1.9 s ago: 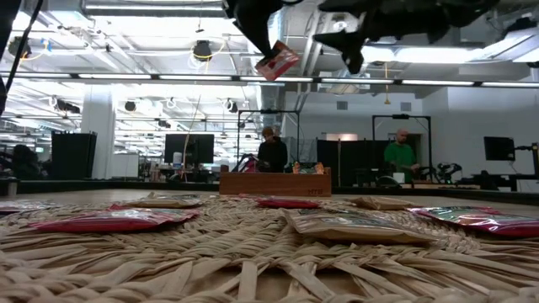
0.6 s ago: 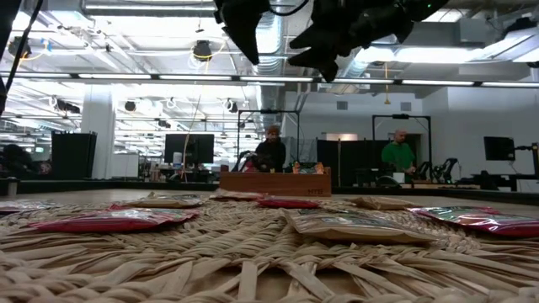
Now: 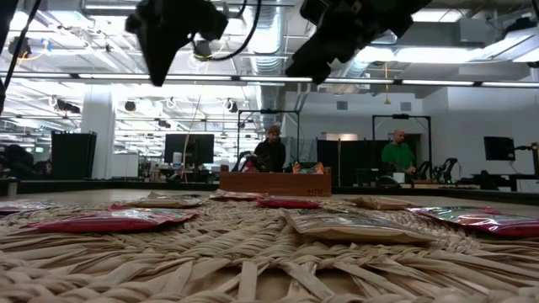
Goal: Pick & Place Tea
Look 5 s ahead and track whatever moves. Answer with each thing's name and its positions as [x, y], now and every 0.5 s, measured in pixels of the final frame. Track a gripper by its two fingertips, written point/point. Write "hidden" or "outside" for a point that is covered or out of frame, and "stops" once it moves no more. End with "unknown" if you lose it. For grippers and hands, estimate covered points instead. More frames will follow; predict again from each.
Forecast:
robot's left gripper: [149, 86]/[149, 86] [105, 112]/[105, 112] [98, 100]/[98, 100] [94, 103]/[94, 103] [99, 102]/[99, 102] stops
robot's right gripper: [294, 61]/[287, 73] [281, 84]/[275, 94] [253, 87]/[250, 96] [227, 135]/[225, 143] [225, 157]/[225, 162] [229, 172]/[230, 177] [226, 182]/[227, 186] [228, 196]/[229, 199] [229, 198]/[230, 199] stops

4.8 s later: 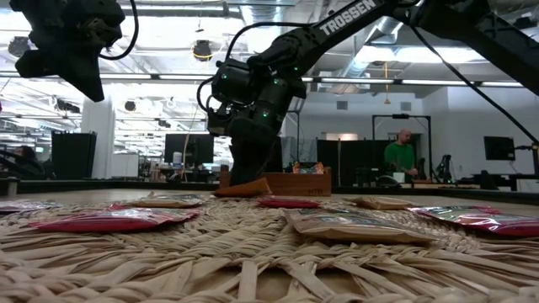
orange-red tea packet: [243, 189] [251, 192] [260, 194] [263, 195] [263, 195] [263, 195] [263, 195] [267, 195] stops
robot's left gripper: [101, 101]/[101, 101] [101, 101]/[101, 101] [101, 101]/[101, 101] [103, 101]/[103, 101] [104, 101]/[104, 101] [106, 99]/[106, 99] [107, 99]/[107, 99] [111, 97]/[111, 97] stops
robot's right gripper: [232, 200]/[232, 200] [234, 200]/[234, 200] [236, 199]/[237, 199] [242, 181]/[241, 184] [247, 181]/[243, 185] [239, 181]/[233, 184] [248, 188]/[241, 192] [248, 190]/[242, 193] [255, 203]/[249, 207] [255, 205]/[251, 207] [255, 207]/[252, 209]

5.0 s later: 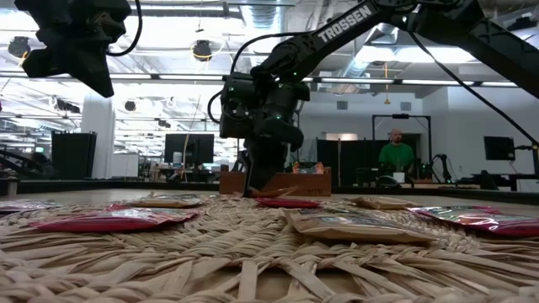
orange-red tea packet: [269, 193] [269, 194] [269, 194] [279, 194] [283, 196] [300, 196] [319, 196] [338, 197] [355, 199] stops
robot's right gripper: [255, 207]/[252, 209] [256, 210]/[254, 210] [254, 210]/[254, 210] [270, 206]/[267, 207] [273, 190]/[270, 192] [292, 191]/[289, 194] [319, 203]/[316, 206] [357, 197]/[356, 200] [358, 139]/[357, 140] [367, 157]/[362, 161] [367, 191]/[360, 194]

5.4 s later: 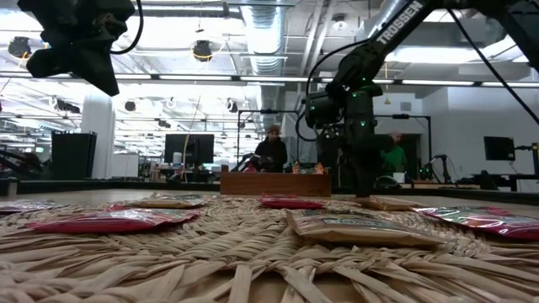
orange-red tea packet: [355, 199] [357, 199] [363, 183] [330, 157] [306, 153] [307, 162] [308, 159] [308, 160] [306, 163] [305, 166] [305, 170]
robot's right gripper: [368, 207]/[362, 208] [370, 210]/[368, 210] [369, 189]/[368, 189] [315, 137]/[316, 137] [305, 157]/[305, 157] [312, 159]/[312, 159] [312, 158]/[312, 158] [312, 157]/[312, 157] [313, 172]/[313, 172] [311, 170]/[313, 170] [306, 168]/[313, 169]

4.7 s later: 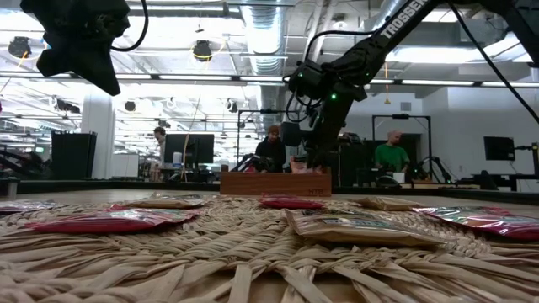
orange-red tea packet: [305, 167] [305, 171] [306, 171] [306, 167] [306, 168] [307, 168] [309, 168] [310, 167] [313, 167] stops
robot's right gripper: [307, 168]/[311, 168] [307, 169]/[315, 170] [306, 171]/[315, 172] [298, 158]/[309, 157] [301, 161]/[307, 161] [312, 165]/[316, 165] [293, 155]/[297, 155] [298, 163]/[302, 163] [306, 163]/[310, 162] [312, 154]/[314, 153] [313, 143]/[315, 142]

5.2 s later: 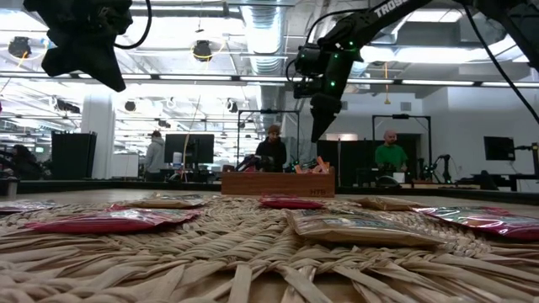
robot's right gripper: [312, 142]/[312, 142] [316, 149]/[316, 149] [317, 154]/[316, 154] [316, 153]/[316, 154] [315, 153]/[315, 155] [317, 158]/[317, 159] stops

